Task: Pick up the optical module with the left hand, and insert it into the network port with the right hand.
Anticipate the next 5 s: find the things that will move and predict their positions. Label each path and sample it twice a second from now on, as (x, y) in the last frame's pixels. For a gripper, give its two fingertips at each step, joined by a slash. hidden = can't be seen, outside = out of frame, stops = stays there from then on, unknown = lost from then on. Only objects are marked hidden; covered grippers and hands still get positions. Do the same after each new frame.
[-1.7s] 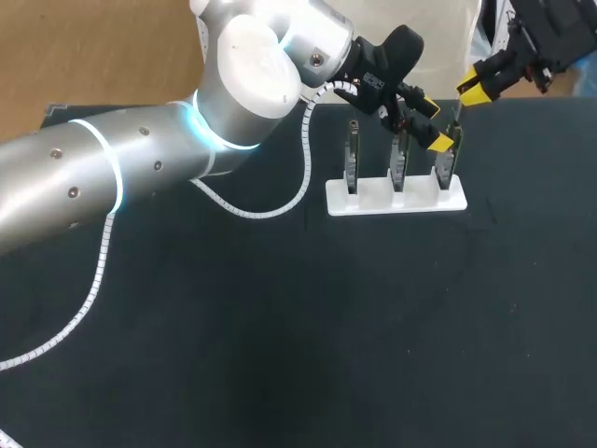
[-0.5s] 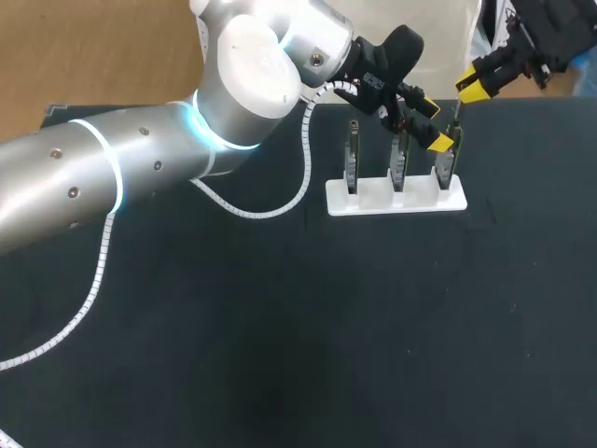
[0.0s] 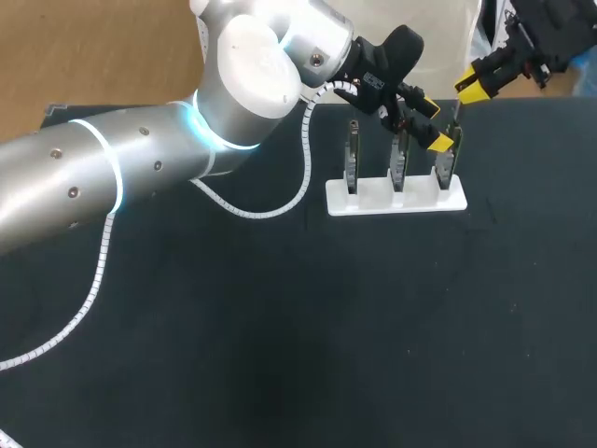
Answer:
robot's right gripper: (459, 96)/(457, 91) (458, 97)/(456, 92) (457, 99)/(455, 94) (460, 101)/(458, 96) (460, 101)/(458, 95) (460, 99)/(458, 93) (460, 102)/(458, 96) (458, 107)/(456, 101) (462, 112)/(454, 87) (476, 102)/(463, 65) (466, 83)/(461, 69)

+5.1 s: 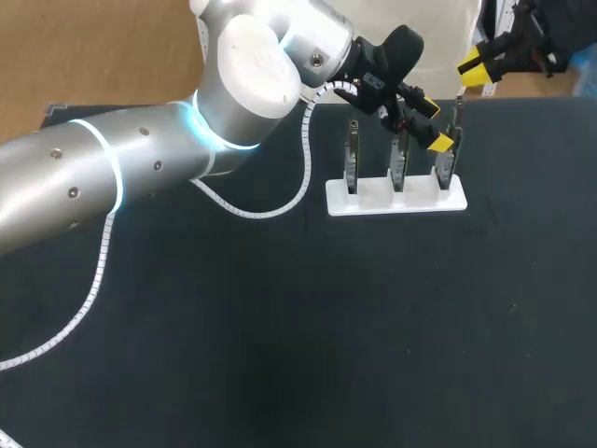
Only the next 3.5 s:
small metal optical module: (456, 114) (456, 114) (456, 115) (454, 122) (452, 130) (451, 135) stops
robot's right gripper: (462, 80)/(459, 72) (454, 82)/(454, 82) (456, 89)/(456, 89) (456, 97)/(456, 97) (456, 107)/(456, 107) (454, 112)/(454, 112) stops

